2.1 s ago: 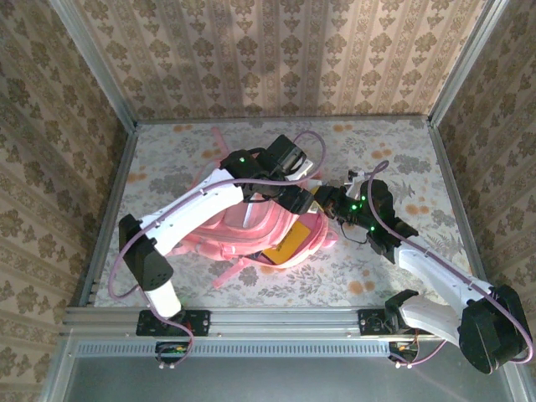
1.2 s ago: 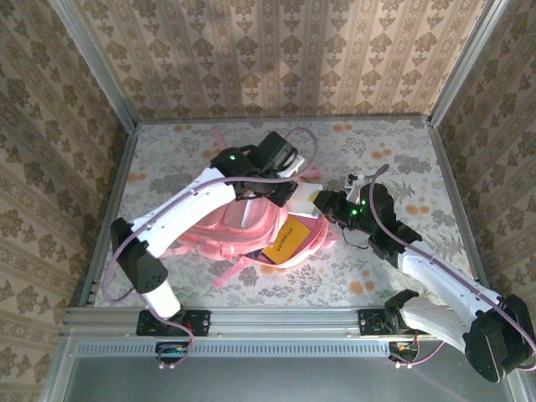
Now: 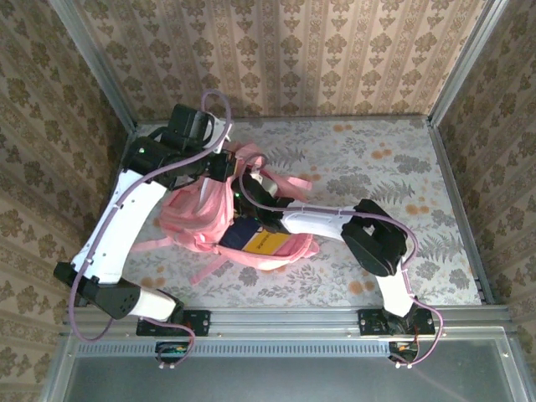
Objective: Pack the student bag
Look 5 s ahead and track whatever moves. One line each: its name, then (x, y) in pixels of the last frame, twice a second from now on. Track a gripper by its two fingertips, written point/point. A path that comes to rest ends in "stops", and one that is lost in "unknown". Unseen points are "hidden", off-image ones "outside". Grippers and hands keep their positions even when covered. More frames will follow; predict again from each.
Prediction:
pink backpack: (234, 213) (230, 210) (229, 209) (230, 209) (250, 203) (250, 205) (250, 198) (250, 192) stops
robot's left gripper: (233, 165)/(233, 165) (229, 165)/(229, 165) (247, 182)/(248, 182) (284, 215)/(285, 215) (310, 188)/(314, 189) (266, 170)/(281, 167) (230, 197)/(247, 193) (214, 208)/(233, 203) (208, 208)/(227, 201) (203, 211)/(222, 203) (202, 217)/(220, 209)
robot's right gripper: (220, 190)/(228, 195) (224, 194)/(238, 197) (300, 186)/(313, 191) (323, 182)/(336, 187) (328, 187)/(340, 192) (292, 232)/(305, 229) (277, 254)/(291, 248) (287, 216)/(301, 213) (279, 243)/(296, 238) (271, 240)/(285, 236) (279, 234)/(280, 234)

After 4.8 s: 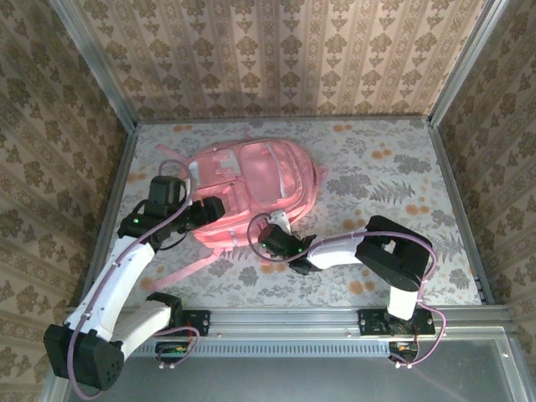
pink backpack: (250, 192) (249, 192) (250, 192) (251, 191) (255, 188) (254, 186) (266, 182) (259, 181) (259, 181) (258, 181) (254, 184)
robot's left gripper: (204, 216)/(222, 208) (198, 237)/(215, 225) (208, 256)/(220, 243) (210, 245)/(219, 235) (203, 233)/(205, 230) (197, 227)/(198, 226) (192, 202)/(205, 187) (204, 241)/(212, 229) (221, 231)/(230, 221) (225, 222)/(225, 222) (216, 221)/(216, 220)
robot's right gripper: (272, 236)/(281, 233) (281, 233)/(282, 233) (280, 234)/(280, 233) (280, 234)/(280, 234) (286, 233)/(286, 232) (303, 230)/(303, 230) (272, 248)/(272, 248) (249, 247)/(250, 247) (248, 248)/(249, 248) (248, 247)/(249, 247) (260, 248)/(261, 248)

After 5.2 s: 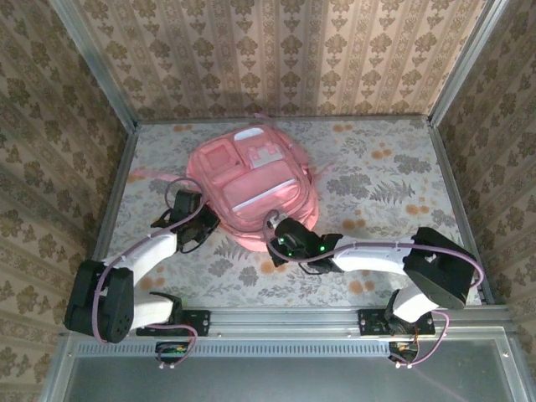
pink backpack: (253, 185) (250, 183) (245, 182) (244, 182) (243, 182) (242, 182) (241, 182) (240, 182) (240, 182) (239, 185) (239, 187)
robot's left gripper: (215, 221)/(215, 221) (214, 219)/(215, 218) (196, 208)/(210, 193) (198, 241)/(206, 227) (214, 229)/(219, 221) (211, 226)/(211, 226) (211, 227)/(211, 226) (213, 225)/(213, 225) (212, 224)/(213, 223) (199, 222)/(199, 222) (184, 216)/(197, 205)
robot's right gripper: (271, 245)/(271, 244) (288, 238)/(289, 238) (240, 244)/(241, 243) (228, 244)/(229, 244) (228, 246)/(228, 245) (232, 244)/(232, 244) (246, 241)/(246, 241) (259, 235)/(260, 235) (262, 235)/(263, 235) (282, 234)/(282, 233) (256, 244)/(257, 243)

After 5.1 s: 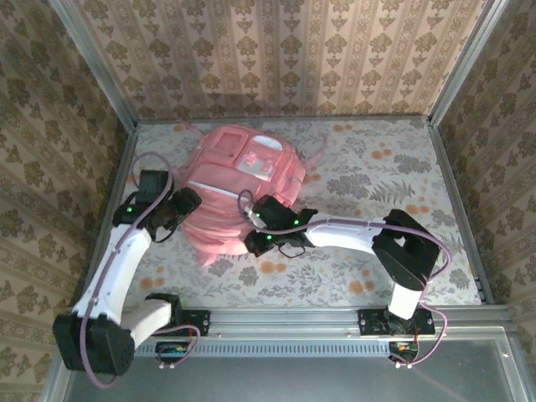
pink backpack: (239, 187) (238, 186) (238, 186) (238, 187) (248, 188) (278, 195) stops
robot's left gripper: (181, 214)/(195, 201) (200, 239)/(207, 225) (204, 231)/(205, 230) (202, 230)/(202, 230) (205, 225)/(220, 208) (203, 207)/(223, 196) (195, 199)/(218, 190) (180, 192)/(208, 189) (159, 180)/(188, 177) (153, 201)/(181, 196) (163, 191)/(191, 190)
robot's right gripper: (247, 246)/(248, 245) (227, 244)/(228, 244) (228, 243)/(229, 243) (259, 235)/(260, 235) (291, 219)/(291, 219) (337, 216)/(347, 219) (345, 206)/(357, 209) (305, 210)/(334, 206) (339, 183)/(372, 178) (372, 191)/(402, 195) (359, 182)/(387, 182)

